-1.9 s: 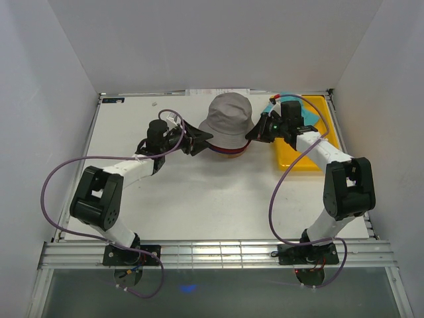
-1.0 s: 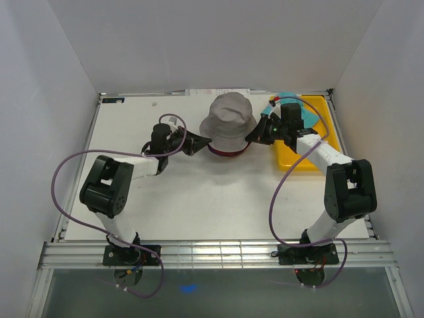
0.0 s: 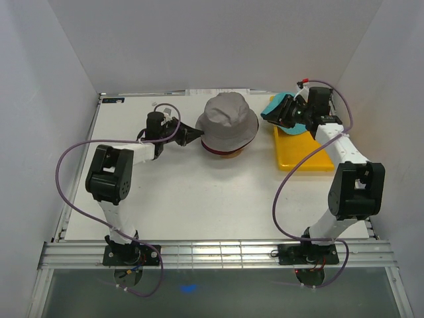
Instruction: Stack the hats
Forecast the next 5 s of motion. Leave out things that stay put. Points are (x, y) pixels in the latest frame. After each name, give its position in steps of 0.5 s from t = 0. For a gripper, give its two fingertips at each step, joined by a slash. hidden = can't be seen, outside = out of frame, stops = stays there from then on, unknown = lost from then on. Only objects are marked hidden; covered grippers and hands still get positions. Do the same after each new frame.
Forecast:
robot's right gripper: (263, 118)/(267, 120) (256, 120)/(259, 123) (253, 120)/(257, 124) (251, 122)/(254, 124) (253, 126)/(253, 126) (254, 125)/(256, 129) (259, 120)/(262, 125) (253, 132)/(257, 139) (251, 133)/(255, 140) (251, 131)/(253, 137) (251, 131)/(252, 137)

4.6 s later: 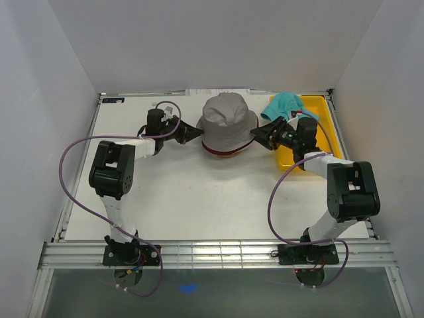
robot's left gripper: (202, 132)/(202, 132) (202, 132)/(202, 132) (202, 132)/(202, 132) (202, 132)/(202, 132) (201, 135)/(201, 135) (200, 134)/(201, 133) (193, 139)/(197, 131) (189, 127)/(193, 120) (186, 123)/(191, 117) (186, 127)/(191, 121) (186, 127)/(191, 122)
robot's right gripper: (251, 131)/(253, 136) (251, 130)/(253, 136) (253, 126)/(253, 132) (253, 127)/(253, 128) (254, 127)/(254, 127) (256, 129)/(257, 130) (261, 129)/(264, 132) (277, 90)/(286, 97) (287, 102)/(297, 110) (286, 109)/(293, 114) (288, 112)/(288, 112)

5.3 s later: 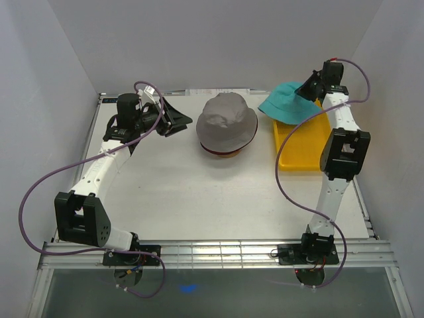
teal bucket hat: (290, 104) (291, 80) (267, 68) (243, 56) (230, 71) (228, 83) (225, 96) (224, 108) (224, 112) stops
robot's left gripper: (187, 125)/(191, 120) (195, 119)/(199, 112) (205, 103)/(207, 95) (204, 98)/(206, 89) (191, 89)/(191, 80) (191, 94)/(192, 85) (191, 99)/(192, 90) (191, 111)/(192, 102) (191, 123)/(193, 114) (191, 130)/(194, 120) (196, 130)/(198, 120)
robot's right gripper: (296, 92)/(296, 92) (302, 64)/(302, 64) (300, 34)/(300, 34) (251, 37)/(251, 37) (232, 48)/(232, 48) (230, 66)/(230, 66) (230, 78)/(230, 78) (229, 99)/(229, 99) (232, 102)/(232, 102) (235, 103)/(235, 103) (235, 103)/(235, 103)

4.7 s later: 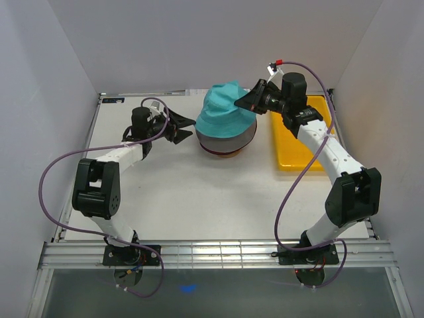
robot's left gripper: (193, 132)/(195, 122) (197, 127)/(199, 117) (199, 124)/(199, 121) (199, 123)/(199, 123) (200, 125)/(200, 125) stops
robot's right gripper: (235, 103)/(235, 103) (235, 103)/(235, 103) (235, 103)/(235, 103) (235, 103)/(237, 104) (253, 95)/(259, 99) (254, 102)/(258, 109) (253, 96)/(255, 103) (252, 105)/(253, 108) (252, 102)/(252, 106) (252, 107)/(252, 107) (255, 114)/(255, 114)

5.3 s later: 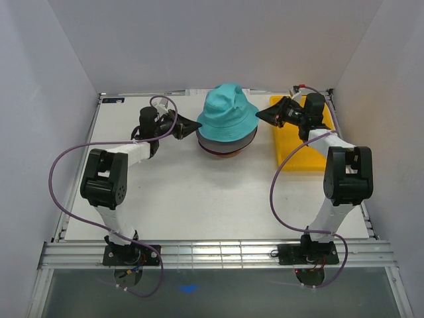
grey bucket hat: (227, 123) (227, 124) (227, 124) (227, 124) (226, 124) (224, 124) (221, 124) (219, 124) (217, 124) stops
teal bucket hat: (228, 115) (229, 121) (227, 122) (226, 123) (225, 122) (223, 122) (220, 121) (219, 121) (217, 121) (214, 121) (213, 121)
dark red bucket hat: (227, 129) (227, 129) (227, 129) (227, 129) (226, 129) (225, 129) (222, 129) (220, 129) (218, 129) stops
robot's left gripper: (201, 125)/(201, 125) (203, 128)/(203, 128) (200, 128)/(200, 128) (199, 130)/(199, 130) (196, 132)/(196, 132) (195, 132)/(195, 132) (193, 136)/(193, 136) (196, 139)/(196, 139) (199, 142)/(199, 142) (199, 149)/(203, 145) (184, 135)/(189, 129)
robot's right gripper: (256, 114)/(256, 114) (258, 124)/(258, 124) (255, 127)/(255, 127) (254, 126)/(254, 126) (253, 126)/(254, 126) (255, 131)/(255, 131) (254, 121)/(258, 123) (244, 126)/(249, 130) (241, 127)/(248, 132) (240, 125)/(242, 126) (238, 115)/(238, 115)

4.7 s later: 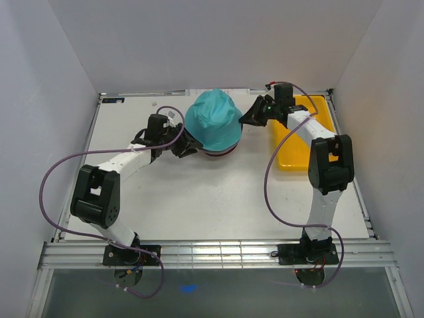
robot's left gripper: (197, 150)/(202, 144) (179, 125)/(185, 119) (182, 127)/(188, 120) (184, 127)/(189, 120) (186, 125)/(187, 123) (187, 124)/(187, 124) (186, 124)/(186, 124) stops

